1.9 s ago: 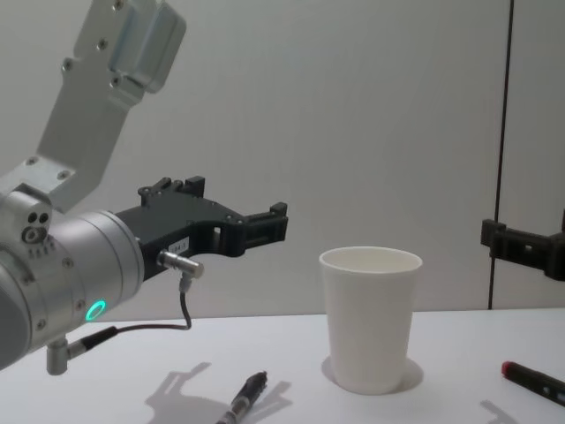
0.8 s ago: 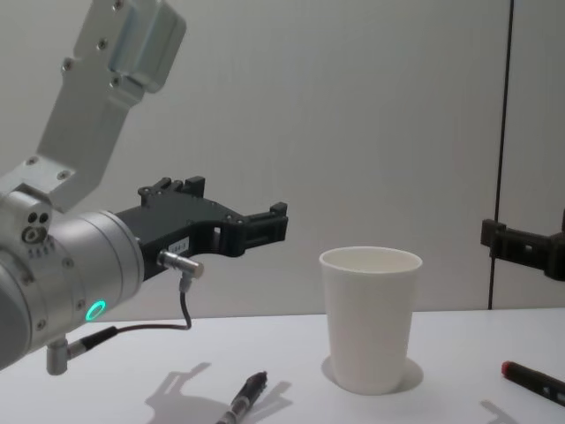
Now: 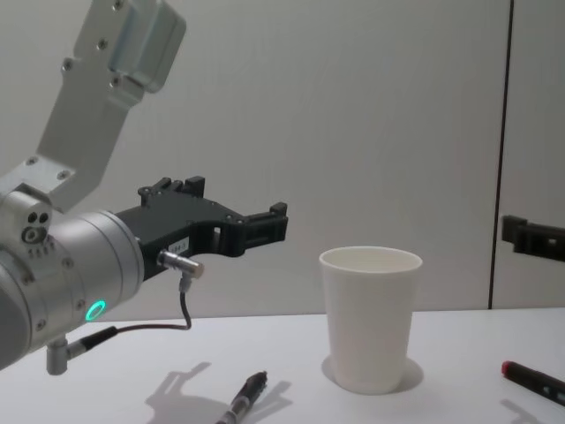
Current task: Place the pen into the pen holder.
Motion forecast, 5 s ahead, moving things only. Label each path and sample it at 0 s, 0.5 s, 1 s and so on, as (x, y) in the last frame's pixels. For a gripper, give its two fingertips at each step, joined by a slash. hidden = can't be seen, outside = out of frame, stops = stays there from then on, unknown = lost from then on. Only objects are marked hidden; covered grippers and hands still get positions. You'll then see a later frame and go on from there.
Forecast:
right gripper: (508, 228)/(563, 218) (552, 239)/(563, 231) outside outside outside outside outside outside (544, 403)/(563, 383) (548, 401)/(563, 387) (558, 400)/(563, 389)

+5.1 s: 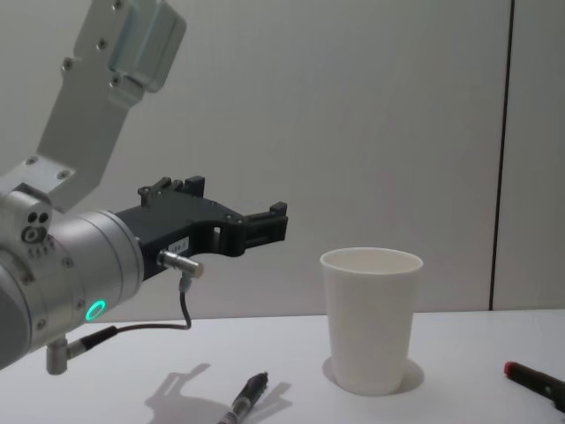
black marker with red ends: (563, 394) (563, 392) (563, 352) (561, 301) (514, 221) (444, 155) (408, 139) (383, 146) (361, 160) (354, 188) (359, 233)
right gripper: (560, 400)/(563, 390) (563, 394)/(563, 385) (557, 350)/(563, 342) (547, 297)/(563, 289) (493, 211)/(513, 203) (424, 143)/(443, 136) (388, 128)/(406, 120) (363, 136)/(381, 127) (342, 150)/(360, 140) (329, 165)/(350, 155) (321, 178)/(348, 168)

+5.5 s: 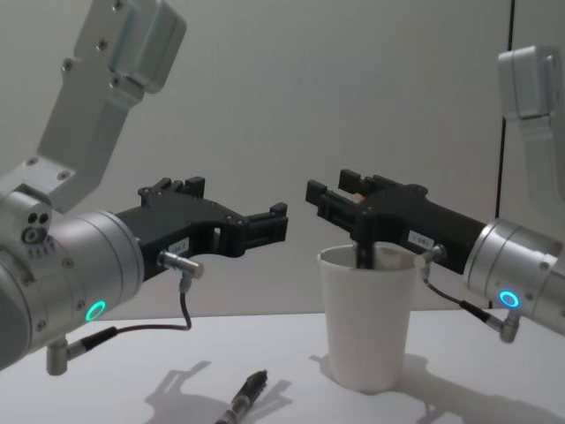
black marker with red ends: (365, 279) (365, 283) (365, 287) stops
left gripper: (196, 185)/(280, 212) (196, 185)/(280, 212) (196, 185)/(280, 212) (196, 185)/(280, 212) (196, 185)/(280, 212) (196, 185)/(280, 212) (196, 185)/(280, 212) (194, 188)/(278, 216) (183, 208)/(267, 234) (176, 249)/(263, 274) (172, 304)/(263, 330)
right gripper: (313, 192)/(346, 180) (342, 173)/(385, 163) (371, 155)/(424, 145) (401, 136)/(463, 128) (427, 168)/(495, 159) (455, 201)/(529, 191) (484, 228)/(563, 217) (487, 232)/(563, 221) stops

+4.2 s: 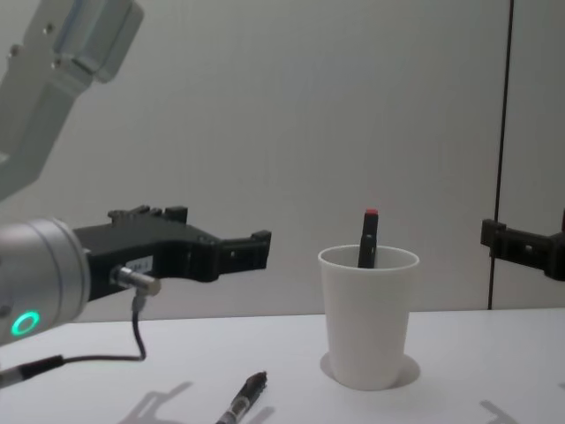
black and clear ballpoint pen: (229, 419) (229, 419) (229, 419) (229, 419) (229, 419) (229, 419) (229, 419) (229, 419) (229, 419) (232, 420) (228, 406)
left gripper: (178, 216)/(263, 241) (174, 271)/(263, 296) (170, 326)/(263, 352) (166, 382)/(263, 407) (175, 397)/(270, 418) (181, 408)/(273, 422) (181, 413)/(272, 422) (180, 416)/(269, 422) (195, 420)/(254, 422) (210, 422)/(237, 422) (207, 410)/(225, 413)

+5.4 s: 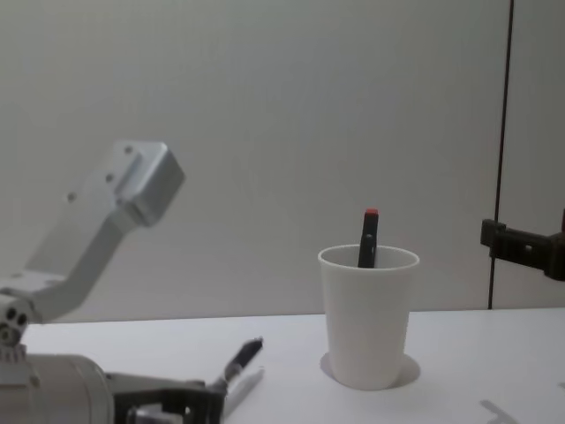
black and clear ballpoint pen: (218, 386) (184, 304) (175, 225) (210, 182) (261, 168) (301, 173) (323, 177) (340, 175) (347, 172) stops
left gripper: (198, 391)/(216, 397) (166, 309)/(186, 313) (161, 234)/(178, 237) (196, 193)/(212, 196) (244, 179)/(261, 182) (282, 182)/(300, 185) (305, 184)/(323, 187) (322, 181)/(340, 185) (328, 178)/(347, 183) stops
right gripper: (487, 232)/(563, 221) (487, 232)/(563, 221) (487, 232)/(563, 221) (487, 232)/(563, 221) (487, 232)/(563, 221) (487, 232)/(563, 221) (487, 232)/(563, 221) (487, 232)/(563, 221) (485, 224)/(563, 214) (475, 178)/(551, 180) (461, 125)/(522, 159)

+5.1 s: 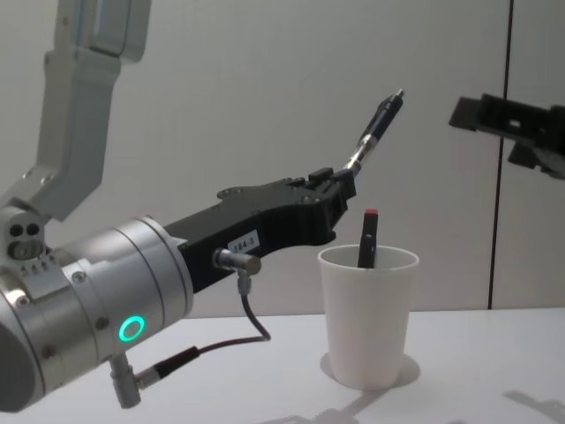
black and clear ballpoint pen: (350, 171) (350, 171) (350, 171) (350, 171) (350, 171) (350, 171) (350, 171) (350, 171) (350, 173) (354, 186) (358, 198)
left gripper: (331, 178)/(350, 182) (331, 178)/(350, 182) (331, 178)/(350, 182) (331, 178)/(350, 182) (331, 178)/(350, 182) (331, 178)/(350, 182) (331, 178)/(350, 182) (331, 178)/(350, 182) (332, 178)/(350, 183) (326, 177)/(357, 181) (320, 176)/(363, 179)
right gripper: (458, 114)/(516, 155) (419, 104)/(471, 159) (393, 107)/(443, 166) (371, 111)/(419, 171) (354, 113)/(400, 172) (339, 112)/(383, 171) (335, 117)/(373, 164) (334, 123)/(365, 156) (338, 128)/(358, 149) (341, 131)/(354, 147) (342, 132)/(353, 148)

